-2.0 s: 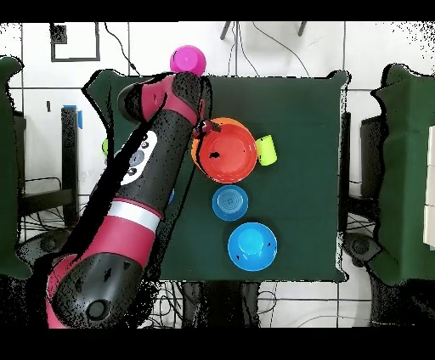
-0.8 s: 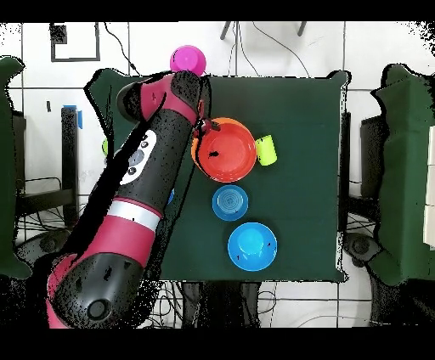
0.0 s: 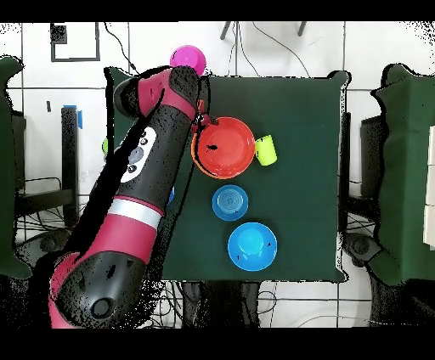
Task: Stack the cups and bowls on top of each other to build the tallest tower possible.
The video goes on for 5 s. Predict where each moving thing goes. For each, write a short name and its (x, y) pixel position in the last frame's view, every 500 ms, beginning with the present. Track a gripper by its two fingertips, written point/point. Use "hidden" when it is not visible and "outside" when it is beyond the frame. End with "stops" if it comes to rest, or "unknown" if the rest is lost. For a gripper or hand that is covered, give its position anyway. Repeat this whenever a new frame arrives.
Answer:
gripper: (217, 119)/(217, 119) (217, 119)/(217, 119) (214, 114)/(221, 124) (212, 109)/(219, 119) (212, 108)/(219, 118) (211, 112)/(217, 121) (207, 115)/(213, 125) (199, 109)/(206, 118) (195, 96)/(202, 106) (203, 83)/(211, 94) (224, 82)/(231, 93)

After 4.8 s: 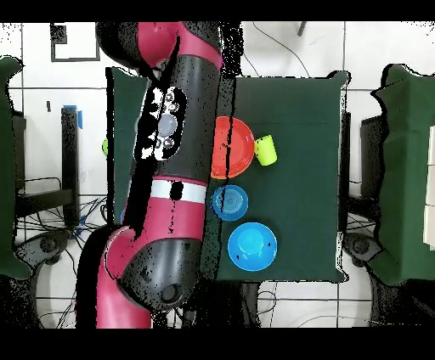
gripper: (219, 79)/(226, 90) (231, 88)/(237, 99) (237, 94)/(243, 104) (233, 91)/(239, 101) (229, 81)/(235, 92) (228, 77)/(234, 88) (234, 72)/(240, 84) (248, 70)/(255, 82) (258, 65)/(265, 77) (253, 62)/(260, 73) (254, 60)/(261, 71)

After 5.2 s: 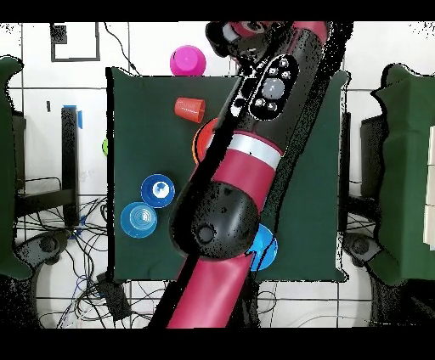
gripper: (259, 65)/(266, 76) (264, 69)/(270, 81) (264, 68)/(270, 80) (266, 70)/(274, 81) (269, 88)/(277, 99) (277, 102)/(285, 113) (276, 100)/(285, 111) (273, 99)/(282, 109) (269, 98)/(277, 108) (267, 98)/(276, 108) (272, 98)/(280, 108)

